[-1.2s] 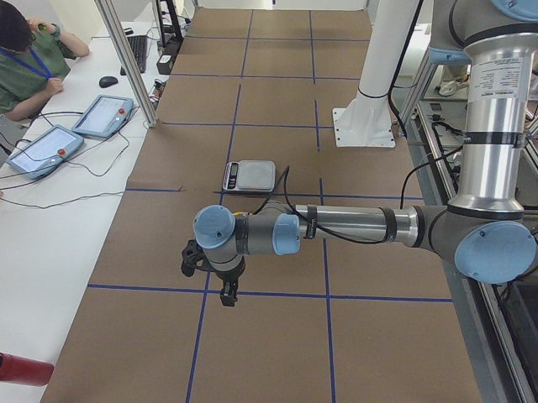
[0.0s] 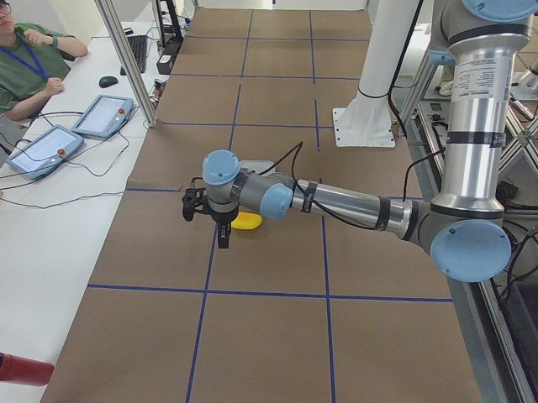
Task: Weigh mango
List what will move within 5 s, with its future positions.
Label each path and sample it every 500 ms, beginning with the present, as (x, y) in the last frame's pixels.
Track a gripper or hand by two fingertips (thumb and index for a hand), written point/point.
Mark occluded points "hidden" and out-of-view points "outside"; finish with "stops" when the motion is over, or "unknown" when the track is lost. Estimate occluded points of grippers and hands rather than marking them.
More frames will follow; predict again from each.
yellow mango: (245, 221) (245, 221) (246, 219) (246, 217) (246, 217) (246, 208) (248, 193) (248, 183) (248, 176) (248, 171) (247, 171)
green handheld tool: (23, 39) (28, 31) (32, 29) (38, 31) (44, 34) (47, 36) (48, 36) (49, 36) (51, 37) (53, 38) (53, 41)
black robot gripper: (223, 249)/(225, 238) (232, 236)/(234, 224) (237, 229)/(239, 216) (239, 226)/(241, 213) (241, 225)/(243, 213) (242, 217)/(244, 205) (243, 202)/(245, 191) (244, 192)/(245, 181) (244, 184)/(245, 173) (243, 178)/(244, 167) (232, 176)/(234, 166)
human hand on the right: (30, 38)/(25, 35) (41, 36)/(37, 33) (45, 37)/(42, 34) (47, 39)/(43, 35) (52, 36)/(46, 31) (53, 37)/(46, 31) (52, 39)/(45, 33) (51, 37)/(43, 31) (49, 34)/(40, 27) (47, 32)/(37, 25) (45, 34)/(37, 30)

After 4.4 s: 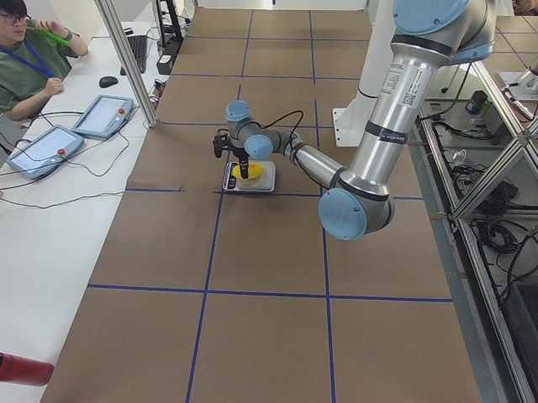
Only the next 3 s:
green handheld tool: (53, 37) (53, 40) (50, 43) (42, 42) (36, 42) (42, 43) (45, 44)
black robot gripper: (245, 178)/(245, 167) (234, 176)/(236, 166) (223, 195)/(226, 186) (212, 251)/(216, 244) (202, 300)/(208, 295) stops
human hand on the right: (47, 31)/(37, 24) (46, 34)/(37, 29) (43, 36)/(36, 33) (39, 37)/(33, 34) (37, 38)/(31, 34) (40, 36)/(33, 33) (41, 35)/(34, 32)

